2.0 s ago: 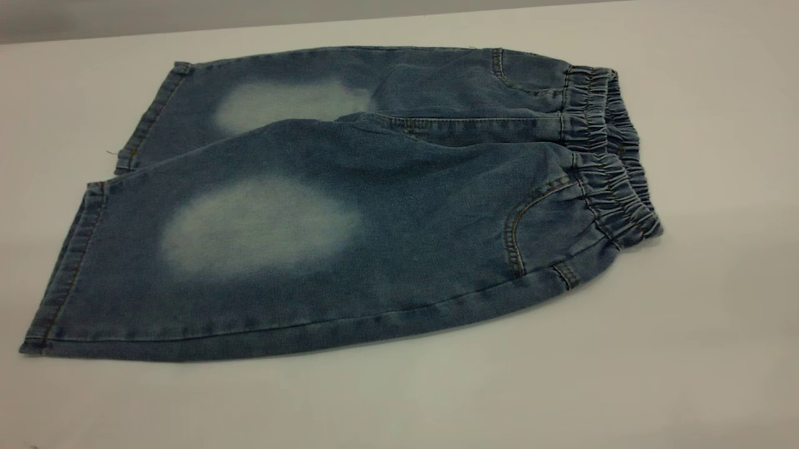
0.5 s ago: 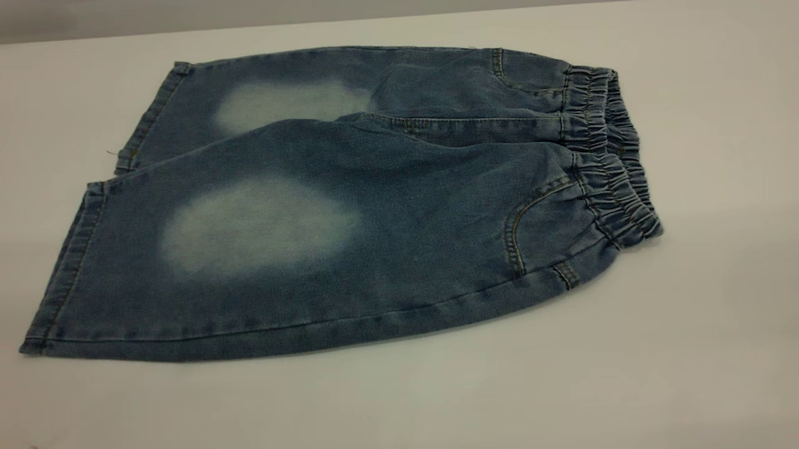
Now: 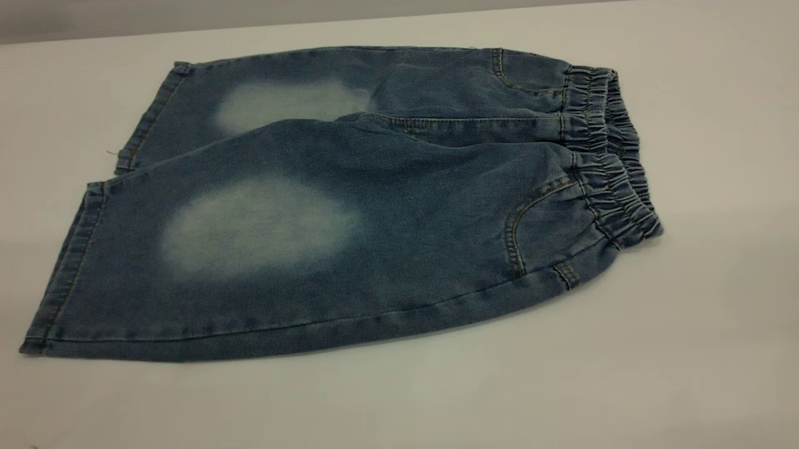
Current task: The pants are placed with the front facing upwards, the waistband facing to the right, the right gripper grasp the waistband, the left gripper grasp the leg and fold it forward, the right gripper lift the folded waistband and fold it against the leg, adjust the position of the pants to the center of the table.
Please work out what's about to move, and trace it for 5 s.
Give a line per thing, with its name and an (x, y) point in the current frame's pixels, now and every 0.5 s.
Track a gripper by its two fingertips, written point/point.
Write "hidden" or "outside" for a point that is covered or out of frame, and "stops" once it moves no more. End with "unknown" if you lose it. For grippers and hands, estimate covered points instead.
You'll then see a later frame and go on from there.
right black gripper: outside outside outside outside outside outside outside outside (679, 117)/(730, 168) (667, 142)/(716, 191) (655, 168)/(701, 215)

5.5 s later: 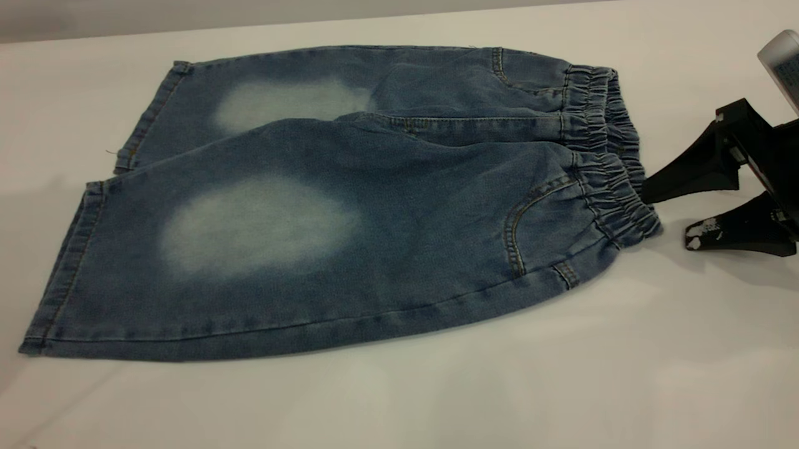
left black gripper: outside outside outside outside outside outside (37, 165)/(0, 153) (46, 251)/(0, 240) (56, 325)/(1, 314) (76, 336)/(8, 326) (96, 347)/(14, 338)
right black gripper: (643, 192)/(687, 237) (629, 199)/(660, 233) (615, 206)/(633, 229) (604, 207)/(612, 220) (605, 177)/(611, 187) (603, 121)/(609, 130) stops

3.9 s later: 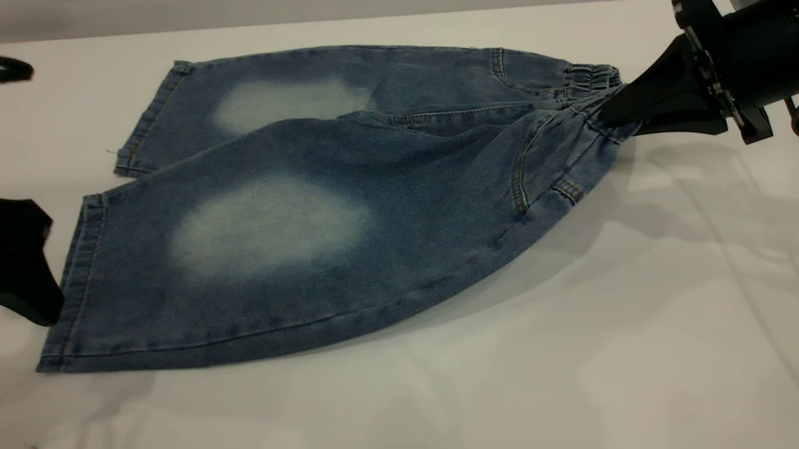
blue denim pants: (333, 190) (333, 190) (333, 190) (333, 189) (332, 185) (330, 181) (329, 174) (340, 148) (351, 122) (356, 97) (359, 79)
left black gripper: (52, 323)/(0, 312) (72, 334)/(7, 324) (93, 345)/(13, 336) (102, 362)/(31, 356) (90, 358)/(59, 354) (70, 340)/(59, 336) (47, 303)/(36, 299) (56, 205)/(45, 203) (64, 107)/(54, 107) (84, 45)/(74, 47) (117, 24)/(107, 25)
right black gripper: (599, 116)/(605, 125) (599, 116)/(605, 125) (599, 116)/(605, 125) (599, 116)/(605, 125) (598, 116)/(605, 125) (598, 116)/(604, 125) (598, 113)/(604, 122) (600, 77)/(606, 86) (602, 41)/(608, 50) (606, 8)/(613, 16) (612, 0)/(618, 5)

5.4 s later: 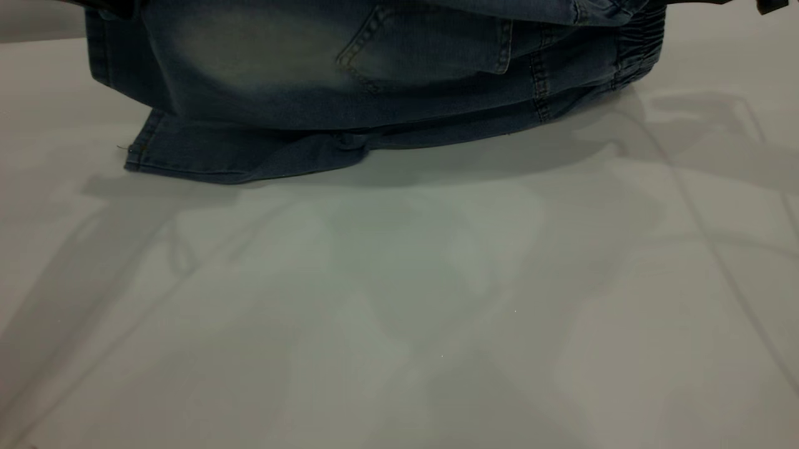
right black gripper: outside outside outside outside (597, 0)/(609, 19) outside outside outside outside outside (668, 0)/(685, 20)

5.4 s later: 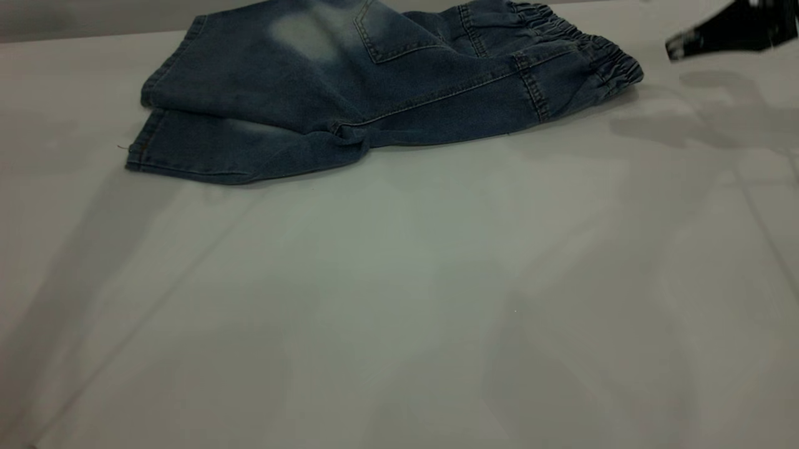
left black gripper: outside outside outside outside outside outside outside outside outside (352, 16)/(310, 8) (386, 81)/(345, 67)
right black gripper: (644, 0)/(668, 50) (625, 10)/(652, 67) (621, 30)/(651, 86) (613, 39)/(640, 94) (605, 39)/(633, 92) (586, 36)/(615, 89) (568, 44)/(598, 86) (564, 53)/(585, 75) (567, 58)/(579, 69) stops

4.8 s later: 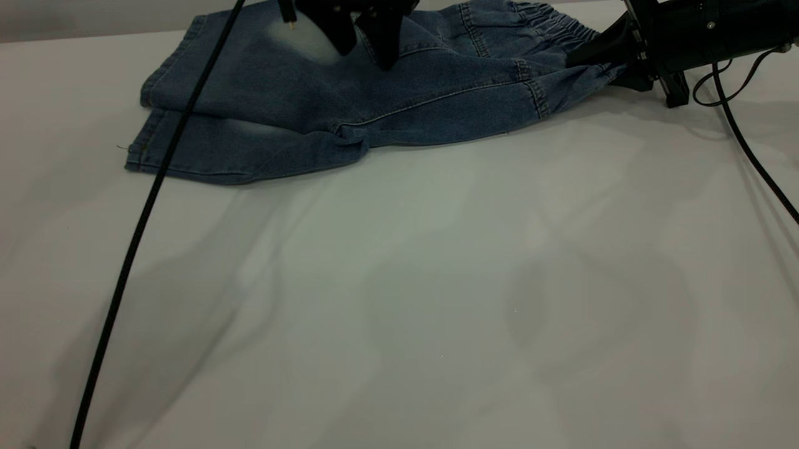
blue denim pants: (361, 85) (361, 85) (353, 80) (342, 81) (330, 83) (319, 85) (317, 85) (316, 85) (312, 83) (306, 80) (286, 81)
left black gripper: (387, 67)/(346, 54) (385, 111)/(345, 96) (388, 110)/(348, 95) (381, 85)/(340, 69) (373, 61)/(332, 44) (366, 36)/(324, 18) (330, 50)/(288, 35) (294, 67)/(251, 53) (281, 85)/(239, 73) (279, 102)/(236, 91) (281, 104)/(240, 92)
right black gripper: (567, 59)/(579, 70) (568, 57)/(581, 67) (572, 0)/(583, 1) outside outside outside outside outside outside outside outside

